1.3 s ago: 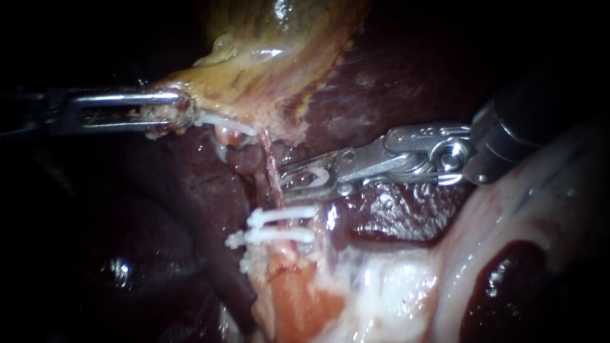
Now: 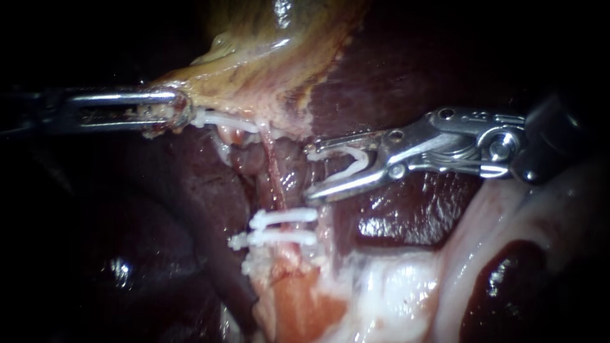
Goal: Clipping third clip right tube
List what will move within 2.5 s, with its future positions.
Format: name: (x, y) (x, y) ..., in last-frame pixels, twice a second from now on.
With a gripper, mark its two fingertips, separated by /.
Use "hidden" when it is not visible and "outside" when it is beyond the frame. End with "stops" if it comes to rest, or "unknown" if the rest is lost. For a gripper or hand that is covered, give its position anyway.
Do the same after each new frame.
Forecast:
white surgical clip: (341, 167) (299, 164) (268, 169) (265, 171) (262, 172) (259, 165)
right gripper: (307, 152)/(307, 196) (266, 151)/(261, 192) (235, 155)/(229, 197) (223, 156)/(221, 201) (214, 158)/(215, 200) (214, 165)/(212, 182)

